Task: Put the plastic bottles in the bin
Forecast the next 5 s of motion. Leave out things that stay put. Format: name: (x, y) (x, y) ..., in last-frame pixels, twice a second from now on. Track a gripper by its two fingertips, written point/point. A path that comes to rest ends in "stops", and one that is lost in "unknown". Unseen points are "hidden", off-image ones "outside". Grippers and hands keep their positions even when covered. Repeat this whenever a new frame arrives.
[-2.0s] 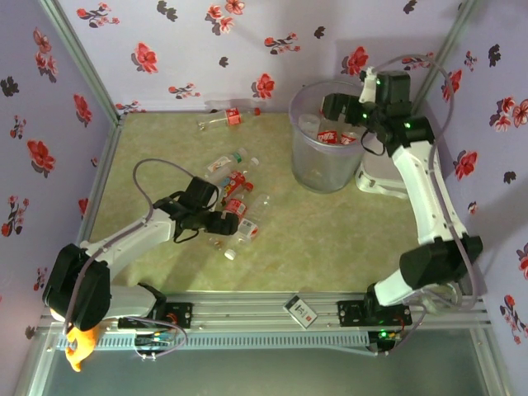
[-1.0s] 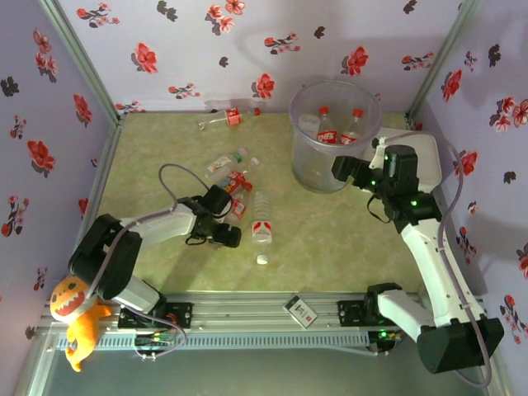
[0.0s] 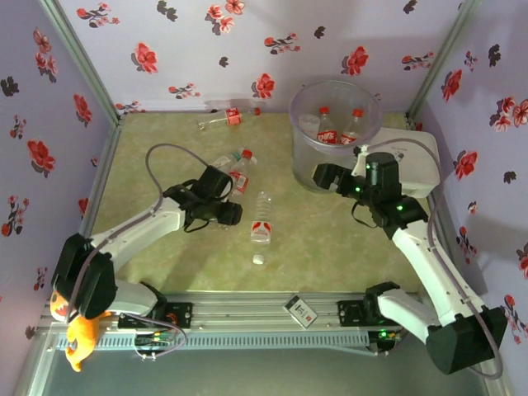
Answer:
clear cola bottle with red cap: (235, 190) (245, 177) (240, 174) (244, 176) (249, 179) (255, 170) (262, 144) (316, 103) (344, 96) (339, 117) (335, 135)
robot's left gripper: (222, 211)/(237, 215) (240, 202)/(252, 205) (239, 200)/(251, 203) (244, 206)/(255, 210) (245, 205)/(256, 209) (245, 206)/(256, 210) (234, 196)/(257, 206) (228, 203)/(253, 209) (224, 215)/(250, 217) stops
robot's right gripper: (318, 170)/(342, 178) (269, 165)/(288, 173) (250, 159)/(265, 167) (244, 156)/(261, 163) (244, 160)/(261, 166) (245, 162)/(256, 166) (249, 138)/(263, 139) (303, 71)/(321, 73) (365, 74)/(381, 79) (344, 104)/(358, 110) (335, 118)/(348, 125)

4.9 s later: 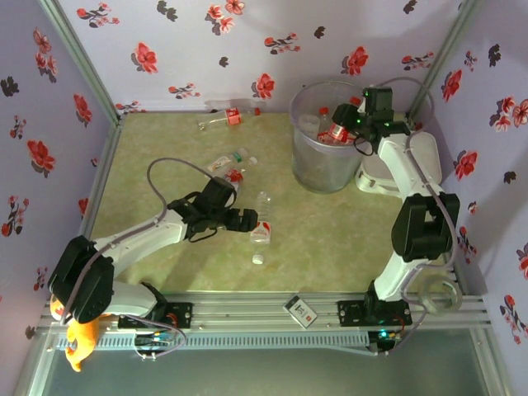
clear cola bottle with red cap: (336, 134) (332, 137) (334, 138) (337, 141) (340, 146) stops
clear water bottle with red and white label: (261, 226) (261, 226) (261, 226) (261, 226) (261, 226) (261, 226) (260, 224) (259, 214) (257, 203) (256, 186) (265, 182)
robot's left gripper: (227, 217)/(253, 219) (227, 217)/(253, 220) (227, 217)/(253, 220) (227, 218)/(253, 221) (227, 218)/(253, 221) (238, 224)/(265, 227) (242, 231)/(269, 238) (246, 232)/(262, 236) (247, 228)/(261, 233) (247, 197)/(259, 200) (258, 194)/(268, 198)
robot's right gripper: (338, 116)/(351, 123) (326, 118)/(348, 129) (327, 108)/(353, 118) (339, 92)/(361, 99) (332, 114)/(348, 119) (334, 98)/(363, 107) (347, 122)/(376, 131) (344, 139)/(372, 150) (337, 142)/(365, 151) (288, 150)/(314, 153) (260, 157)/(283, 162)

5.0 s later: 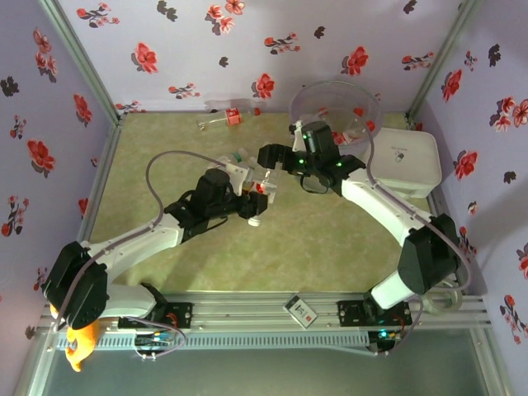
clear water bottle with red and white label: (265, 182) (265, 182) (270, 173) (297, 123) (350, 87) (334, 109) (326, 124) (328, 127) (328, 135) stops
robot's left gripper: (258, 194)/(268, 198) (258, 194)/(268, 198) (243, 192)/(265, 200) (216, 199)/(239, 202) (216, 203)/(239, 206) (215, 204)/(238, 205) (216, 204)/(239, 205) (217, 204)/(240, 205) (216, 206)/(239, 206) (216, 206)/(239, 206) (206, 193)/(233, 194)
robot's right gripper: (260, 157)/(282, 162) (261, 159)/(272, 162) (261, 155)/(272, 157) (298, 93)/(310, 95) (366, 57)/(375, 64) (338, 84)/(347, 93) (321, 98)/(340, 111) (340, 81)/(357, 87) (328, 107)/(341, 111) (326, 103)/(345, 108) (336, 103)/(364, 109)

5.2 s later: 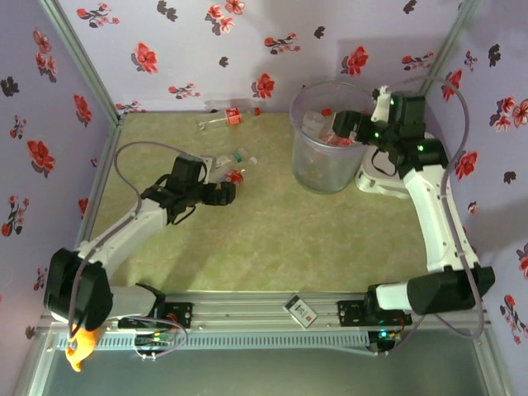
red-labelled bottle with white cap: (230, 180) (232, 180) (233, 178) (236, 177) (242, 173) (249, 172) (253, 175) (254, 175) (251, 152) (306, 112) (343, 93)
robot's left gripper: (203, 187)/(231, 189) (208, 184)/(230, 190) (212, 189)/(228, 193) (216, 186)/(229, 190) (222, 187)/(233, 190) (229, 188)/(239, 190) (235, 193)/(244, 195) (236, 194)/(244, 196) (226, 191)/(249, 197) (220, 193)/(243, 199) (221, 196)/(244, 202)
robot's right gripper: (338, 120)/(366, 126) (350, 166)/(378, 173) (348, 179)/(375, 187) (350, 182)/(377, 191) (357, 172)/(382, 184) (304, 159)/(328, 167) (256, 154)/(279, 160) (252, 155)/(265, 159) (251, 140)/(264, 142) (297, 85)/(312, 89) (361, 60)/(375, 68)

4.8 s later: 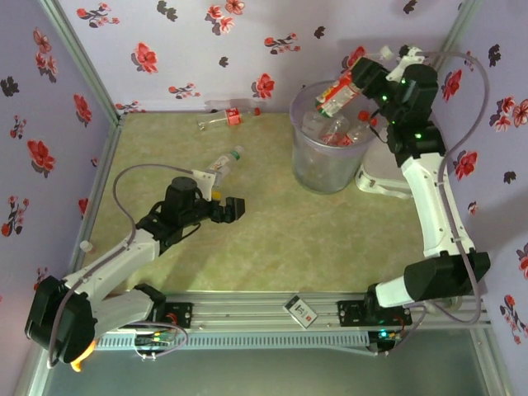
red-labelled bottle with white cap: (348, 87) (336, 102) (325, 114) (317, 123) stops
robot's left gripper: (221, 195)/(244, 201) (221, 197)/(244, 202) (221, 198)/(244, 202) (222, 198)/(245, 202) (222, 196)/(245, 200) (222, 196)/(246, 200) (222, 196)/(245, 200) (210, 171)/(236, 175) (204, 154)/(228, 161) (206, 164)/(227, 171) (211, 170)/(223, 174)
robot's right gripper: (358, 62)/(373, 70) (344, 78)/(358, 84) (319, 97)/(333, 100) (306, 107)/(323, 109) (303, 109)/(328, 111) (316, 89)/(337, 90) (312, 107)/(326, 109) (308, 105)/(334, 107) (333, 120)/(363, 122) (342, 168)/(370, 173) (341, 175)/(368, 182)

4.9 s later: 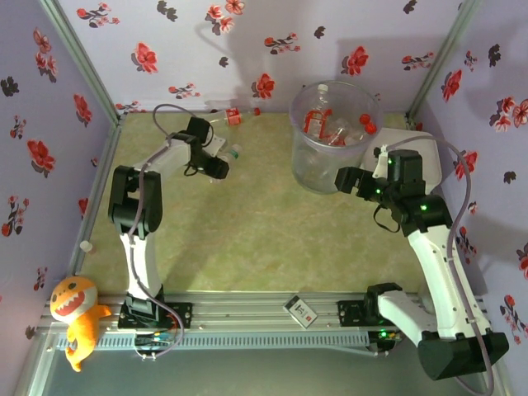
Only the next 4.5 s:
clear bottle with green neck band: (223, 163) (231, 162) (243, 162) (254, 163) (254, 157) (260, 131) (318, 105) (360, 89) (351, 95) (346, 98)
robot's left gripper: (210, 169)/(223, 174) (211, 172)/(223, 176) (234, 178)/(246, 182) (239, 176)/(250, 181) (238, 175)/(251, 180) (227, 163)/(249, 176) (223, 165)/(246, 176) stops
robot's right gripper: (341, 175)/(369, 182) (290, 165)/(316, 165) (254, 145)/(279, 147) (253, 142)/(271, 145) (254, 138)/(263, 139) (262, 105)/(271, 106) (360, 54)/(372, 58) (369, 69)/(380, 73) (362, 72)/(372, 77) (354, 70)/(365, 73)

